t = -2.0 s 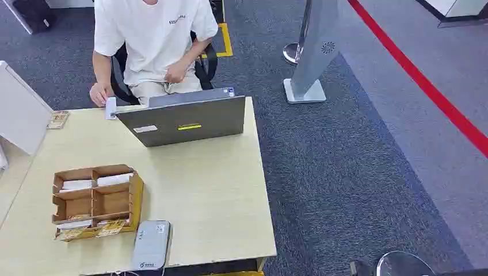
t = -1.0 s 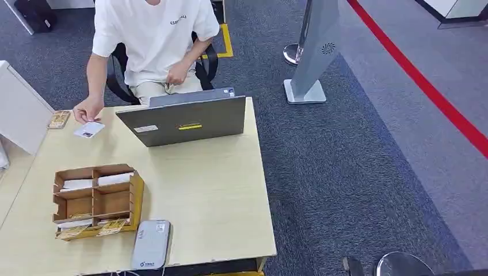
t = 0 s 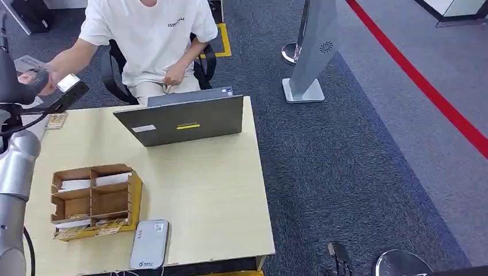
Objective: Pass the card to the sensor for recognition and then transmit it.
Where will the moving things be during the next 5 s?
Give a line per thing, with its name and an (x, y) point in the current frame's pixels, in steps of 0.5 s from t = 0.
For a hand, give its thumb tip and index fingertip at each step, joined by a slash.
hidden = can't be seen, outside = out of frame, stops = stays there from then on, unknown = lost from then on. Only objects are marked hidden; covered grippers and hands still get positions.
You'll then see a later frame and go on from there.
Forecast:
white ID card: (30, 67) (47, 78) (46, 72) (44, 75) (69, 96) (93, 116) (122, 150) (136, 189) (141, 219) (137, 225) (129, 226)
left robot hand: (44, 73)/(5, 14) (54, 80)/(19, 24) (45, 75)/(43, 66) (47, 78)/(43, 71) (71, 98)/(67, 91) (95, 118)/(91, 112) (123, 152)/(120, 145) (137, 192)/(135, 185) (142, 224)/(140, 217) (138, 231)/(135, 224) (129, 230)/(127, 224)
right robot hand: (324, 275)/(331, 244) (324, 275)/(330, 245) (323, 275)/(329, 244) (323, 275)/(329, 248) (325, 275)/(333, 253) (327, 275)/(336, 258) (332, 275)/(342, 266) outside outside outside outside
human hand on the left: (33, 72)/(24, 79) (43, 75)/(34, 79) (49, 66)/(41, 72) (164, 63)/(166, 71) (162, 66)/(164, 74) (160, 68)/(161, 77) (159, 70)/(160, 79) (160, 71)/(161, 79) (161, 71)/(163, 78) (161, 70)/(163, 78) (163, 66)/(168, 76)
human hand on the right: (165, 75)/(164, 83) (165, 75)/(163, 83) (165, 75)/(163, 83) (165, 67)/(164, 75) (163, 65)/(160, 73) (161, 63)/(157, 70) (160, 62)/(155, 70) (160, 63)/(155, 70) (163, 63)/(157, 70) stops

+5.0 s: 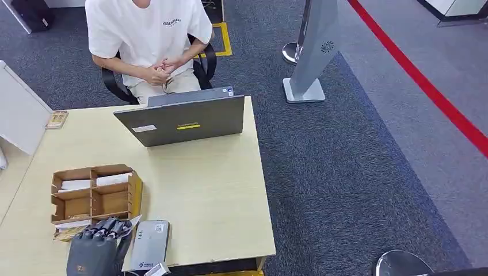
white ID card: (129, 226) (132, 236) (144, 239) (141, 239) (129, 218) (107, 190) (88, 175) (40, 82) (26, 57) (57, 79) (95, 113)
yellow patterned card: hidden (112, 224) (112, 211) (111, 221) hidden (111, 225) stops
left robot hand: (129, 230)/(127, 224) (134, 236)/(130, 229) (148, 241)/(146, 231) (146, 241)/(143, 232) (131, 224)/(130, 213) (105, 200)/(110, 188) (82, 184)/(89, 173) (41, 88)/(38, 79) (28, 61)/(24, 53) (42, 72)/(33, 38) (71, 90)/(57, 40)
right robot hand: outside outside outside outside outside (328, 275)/(337, 269) (326, 275)/(335, 267) (313, 275)/(322, 259) stops
human hand on the left: (163, 66)/(168, 76) (165, 66)/(169, 76) (164, 66)/(169, 75) (164, 66)/(169, 75) (164, 67)/(170, 77) (142, 78)/(145, 87) (59, 108)/(67, 115) (48, 109)/(56, 118) (32, 55)/(30, 66) (55, 76)/(51, 84) (87, 105)/(82, 112)
human hand on the right: (164, 60)/(158, 69) (165, 60)/(159, 69) (165, 60)/(159, 69) (165, 60)/(159, 69) (165, 62)/(159, 70) (168, 69)/(166, 78) (174, 72)/(172, 80) (175, 71)/(174, 79) (175, 72)/(173, 80) (174, 71)/(172, 79) (171, 71)/(169, 80)

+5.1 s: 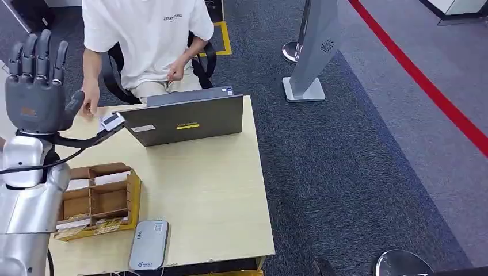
left robot hand: (79, 94)/(64, 43) (114, 118)/(97, 72) (159, 194)/(146, 162) (167, 228)/(154, 190) (164, 245)/(148, 205) (149, 250)/(130, 209) (108, 250)/(83, 212) (87, 254)/(56, 215) (88, 258)/(62, 219) (97, 262)/(77, 223) (106, 258)/(86, 218)
human hand on the left: (94, 112)/(89, 119) (169, 62)/(175, 74) (165, 63)/(168, 70) (168, 65)/(171, 74) (168, 65)/(173, 73) (168, 63)/(175, 73) (168, 63)/(176, 72) (169, 61)/(177, 70) (165, 59)/(172, 68) (156, 55)/(163, 65) (157, 54)/(164, 63)
human hand on the right: (170, 72)/(169, 80) (165, 60)/(159, 66) (159, 59)/(151, 64) (165, 63)/(158, 67) (167, 62)/(160, 68) (166, 61)/(159, 66) (167, 61)/(160, 67) (168, 61)/(161, 68) (165, 55)/(159, 63) (159, 46)/(152, 51) (157, 49)/(150, 55)

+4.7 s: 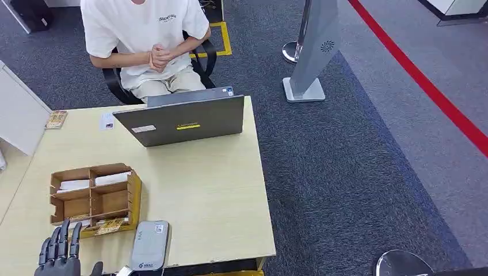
left robot hand: (99, 263)/(79, 223) (111, 254)/(90, 215) (115, 249)/(95, 210) (122, 242)/(103, 202) (129, 237)/(111, 196) (133, 236)/(119, 193) (135, 234)/(124, 189) (131, 237)/(120, 191) (127, 243)/(116, 196) (115, 243)/(100, 196) (107, 240)/(89, 195)
human hand on the left: (156, 53)/(164, 63) (158, 55)/(165, 63) (152, 48)/(159, 59) (154, 48)/(161, 58) (161, 49)/(167, 58) (169, 50)/(174, 57) (167, 45)/(172, 52) (154, 28)/(161, 32) (148, 17)/(156, 22) (146, 11)/(155, 18) (144, 11)/(153, 19)
human hand on the right: (158, 47)/(152, 53) (156, 50)/(149, 56) (156, 35)/(151, 42) (158, 34)/(151, 41) (159, 43)/(151, 51) (159, 59)/(151, 68) (158, 59)/(150, 67) (152, 28)/(143, 34) (149, 14)/(141, 21) (147, 9)/(139, 17) (145, 10)/(137, 17)

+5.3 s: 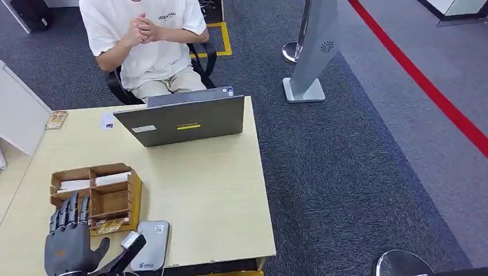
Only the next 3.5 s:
yellow patterned card: (111, 225) (110, 224) (109, 222) (111, 216) (108, 182) (95, 130) (68, 84) (73, 97)
left robot hand: (106, 239)/(88, 195) (111, 233)/(98, 200) (110, 225)/(105, 214) (109, 219)/(107, 211) (105, 189)/(103, 180) (91, 140)/(89, 131) (65, 88)/(60, 79) (70, 101)/(66, 91)
human hand on the left: (142, 15)/(149, 24) (142, 11)/(153, 22) (145, 10)/(155, 22) (148, 13)/(157, 23) (151, 46)/(157, 56) (154, 89)/(154, 96) stops
human hand on the right: (144, 14)/(136, 21) (143, 11)/(138, 22) (146, 10)/(139, 21) (149, 12)/(142, 24) (141, 33)/(138, 46) (114, 62)/(119, 74) (64, 74)/(73, 85) (75, 91)/(80, 100)

